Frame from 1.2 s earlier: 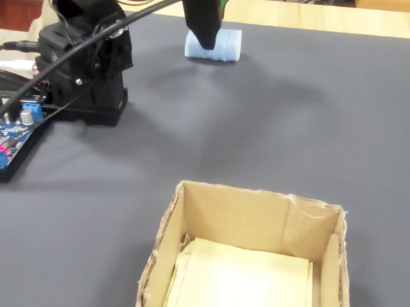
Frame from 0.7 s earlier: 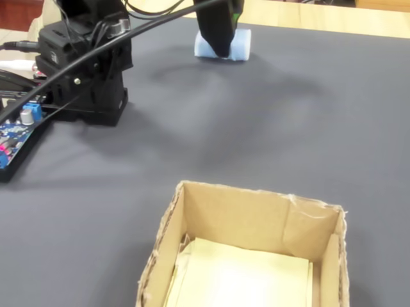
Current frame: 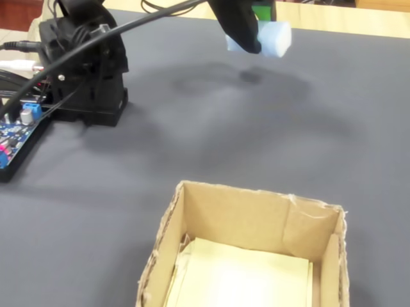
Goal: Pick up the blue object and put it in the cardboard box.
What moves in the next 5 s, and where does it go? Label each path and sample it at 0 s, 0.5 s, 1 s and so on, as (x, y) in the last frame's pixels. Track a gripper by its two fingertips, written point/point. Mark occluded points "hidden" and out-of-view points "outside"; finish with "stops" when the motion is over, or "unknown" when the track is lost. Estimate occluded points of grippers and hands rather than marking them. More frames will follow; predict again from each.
light blue thread spool: (259, 38) (282, 39) (307, 52) (303, 121) (263, 213) (262, 263) (270, 293) stops
gripper: (270, 19)/(262, 35) (294, 20)/(280, 38) (331, 25)/(315, 45) (310, 101)/(303, 114) (256, 242)/(252, 235) (251, 257)/(244, 242) (312, 206)/(288, 209) (389, 22)/(352, 65) (325, 7)/(301, 47) (269, 66)/(247, 93) (251, 90)/(226, 112)

